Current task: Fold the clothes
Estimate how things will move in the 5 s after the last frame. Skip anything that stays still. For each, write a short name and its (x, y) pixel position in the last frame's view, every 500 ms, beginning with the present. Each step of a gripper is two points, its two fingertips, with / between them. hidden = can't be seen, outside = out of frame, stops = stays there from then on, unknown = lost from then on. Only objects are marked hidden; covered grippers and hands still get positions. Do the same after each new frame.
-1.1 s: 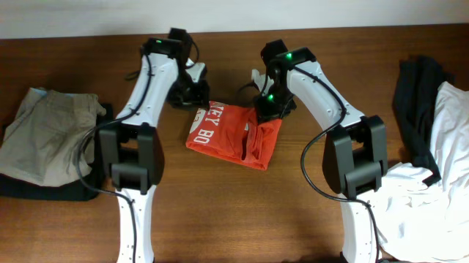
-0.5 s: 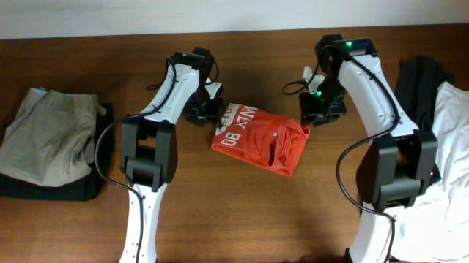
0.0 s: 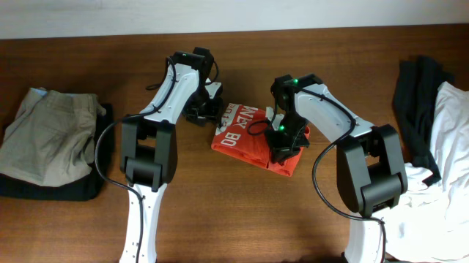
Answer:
red printed T-shirt: (261, 138) (264, 141) (265, 141) (285, 141) (292, 142) (247, 128) (128, 111) (80, 130) (65, 132) (56, 140) (49, 149)
robot's left gripper: (205, 124)/(221, 125) (204, 125)/(220, 126) (235, 93)/(251, 98) (220, 139)/(233, 143) (259, 96)/(278, 107) (286, 120)/(287, 121) (119, 70)/(120, 70) (48, 112)/(49, 112) (28, 108)/(29, 108) (16, 155)/(33, 143) (9, 151)/(28, 137)
robot's right gripper: (274, 162)/(278, 161) (312, 162)/(315, 162) (298, 147)/(303, 148) (304, 140)/(314, 141) (318, 108)/(335, 108) (347, 112)/(364, 114) (358, 114)/(374, 117) stops

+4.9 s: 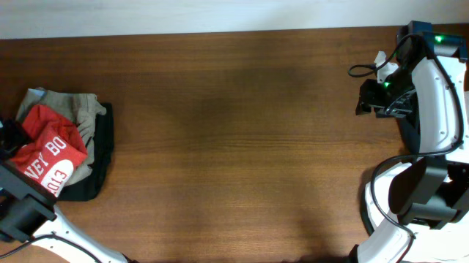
robot's left gripper: (8, 151)/(26, 139) (58, 150)/(88, 135) (84, 121)/(120, 112) (100, 148)/(139, 143) (100, 168)/(143, 163) (101, 170)/(144, 165) (102, 171)/(144, 165) (102, 171)/(144, 165) (115, 168)/(157, 167) (113, 171)/(154, 168) (113, 171)/(154, 168)
robot's right gripper: (357, 113)/(376, 116) (357, 113)/(376, 116) (357, 113)/(376, 116) (346, 126)/(382, 132) (363, 158)/(409, 159) (355, 166)/(402, 164) (327, 159)/(367, 154) (325, 162)/(364, 157) stops

